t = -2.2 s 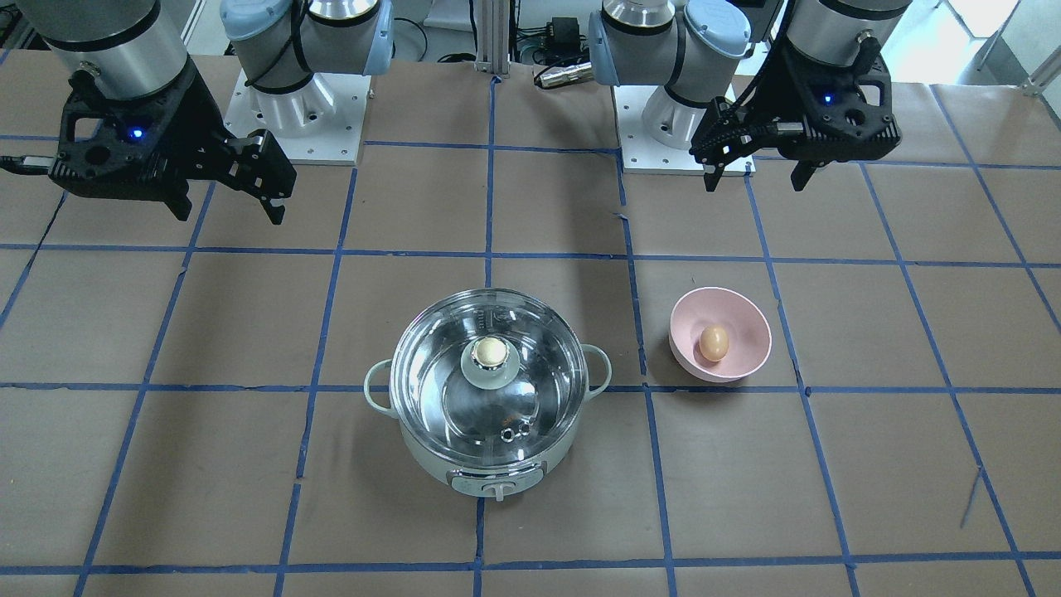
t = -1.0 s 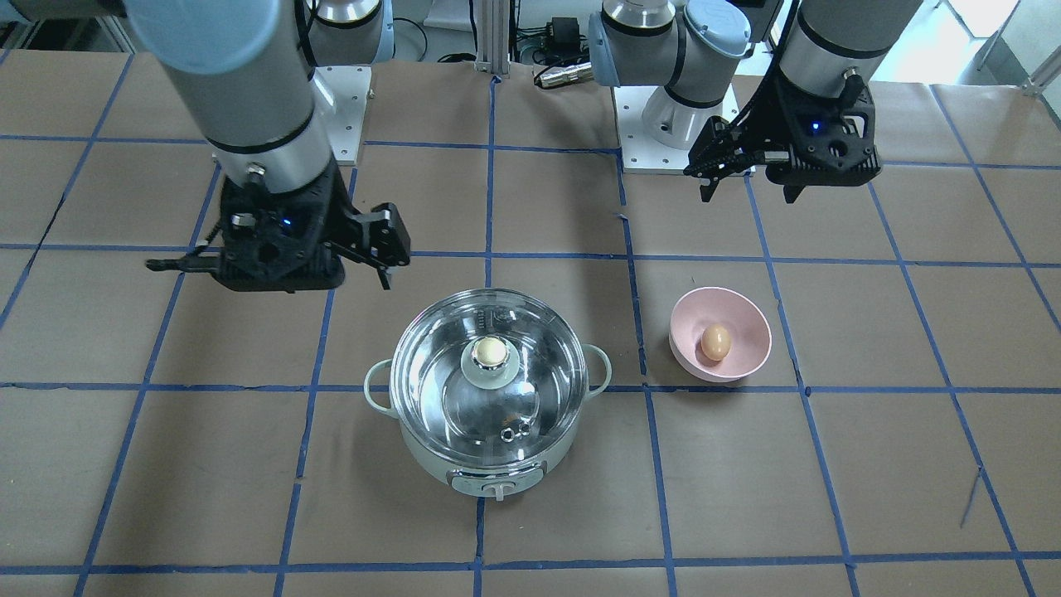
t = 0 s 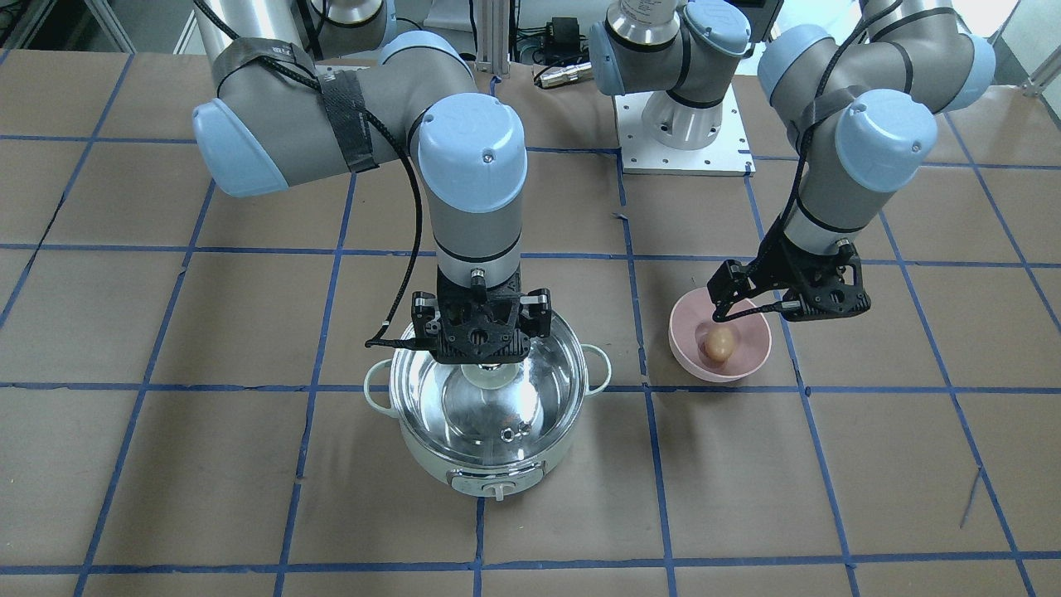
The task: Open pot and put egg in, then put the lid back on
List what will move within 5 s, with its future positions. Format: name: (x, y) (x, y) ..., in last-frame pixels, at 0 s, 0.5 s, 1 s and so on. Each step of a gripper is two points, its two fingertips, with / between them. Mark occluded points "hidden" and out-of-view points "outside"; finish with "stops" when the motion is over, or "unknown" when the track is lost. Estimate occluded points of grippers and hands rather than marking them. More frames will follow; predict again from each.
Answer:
glass pot lid with knob: (489, 375) (489, 375) (489, 375) (481, 374) (466, 372) (452, 371) (405, 349) (326, 309) (247, 269) (228, 259) (228, 259)
robot's left gripper: (781, 306)/(720, 311) (767, 316)/(711, 322) (758, 321)/(703, 327) (748, 326)/(695, 330) (743, 326)/(690, 330) (740, 326)/(688, 332) (735, 328)/(684, 335) (732, 330)/(682, 337) (730, 333)/(683, 340) (720, 338)/(687, 343) (715, 339)/(690, 343)
robot's right gripper: (517, 352)/(447, 353) (520, 362)/(453, 363) (522, 361)/(457, 362) (516, 362)/(464, 363) (510, 362)/(471, 363) (501, 355)/(460, 356) (392, 314)/(345, 314) (268, 257)/(219, 255) (244, 235)/(195, 233) stops

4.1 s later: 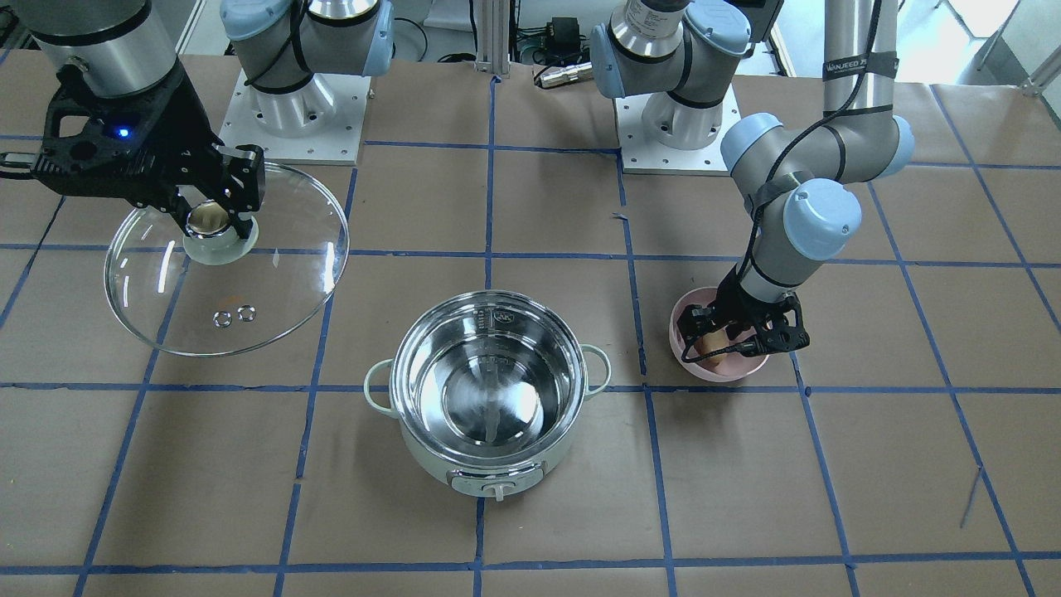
glass pot lid with knob: (227, 259) (228, 259) (228, 259) (230, 259) (232, 260) (234, 260) (235, 259) (237, 259) (239, 259) (239, 259) (312, 291)
brown egg: (714, 342) (719, 346) (723, 351) (727, 357) (717, 365) (648, 376) (579, 386) (552, 394) (544, 401) stops
robot's left gripper: (728, 335)/(684, 341) (715, 339)/(690, 343) (716, 340)/(691, 344) (735, 353)/(708, 357) (729, 358)/(700, 363) (661, 360)/(628, 365) (577, 371)/(545, 378) (555, 378)/(523, 386) (562, 372)/(511, 382) (607, 368)/(540, 382) (744, 285)/(673, 296)
robot's right gripper: (243, 235)/(196, 232) (245, 234)/(198, 232) (245, 234)/(197, 232) (245, 234)/(198, 232) (247, 234)/(199, 233) (249, 234)/(201, 233) (251, 234)/(204, 232) (253, 233)/(206, 232) (254, 233)/(207, 232) (255, 234)/(207, 232) (309, 271)/(259, 270)

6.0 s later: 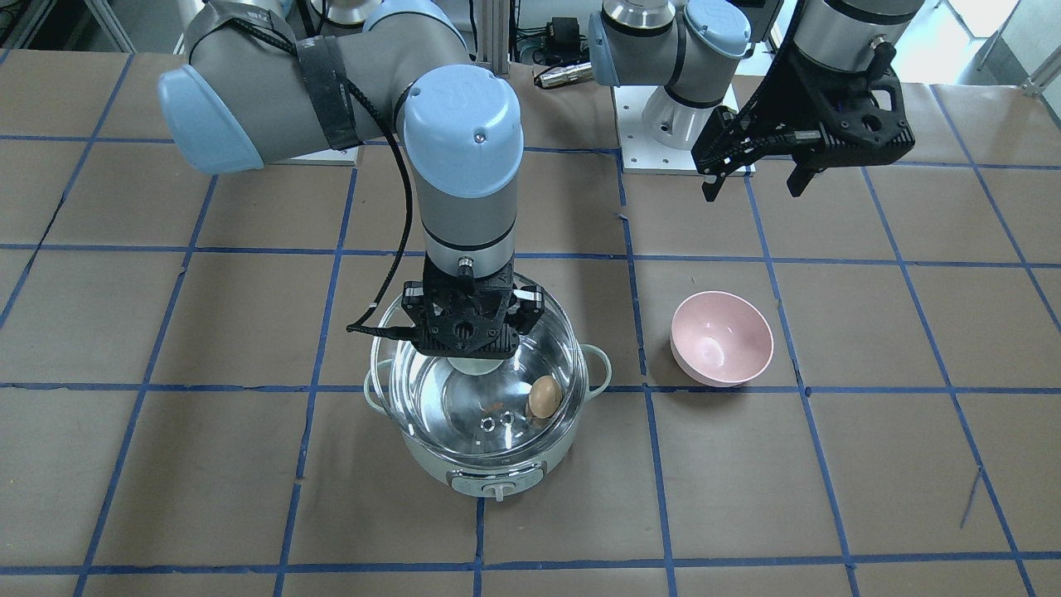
robot's right gripper: (495, 346)/(454, 344) (507, 360)/(467, 358) (512, 362)/(472, 361) (511, 361)/(471, 361) (509, 360)/(470, 361) (508, 360)/(469, 360) (509, 361)/(470, 361) (508, 362)/(470, 362) (514, 359)/(462, 361) (481, 335)/(403, 334) (354, 276)/(267, 272)

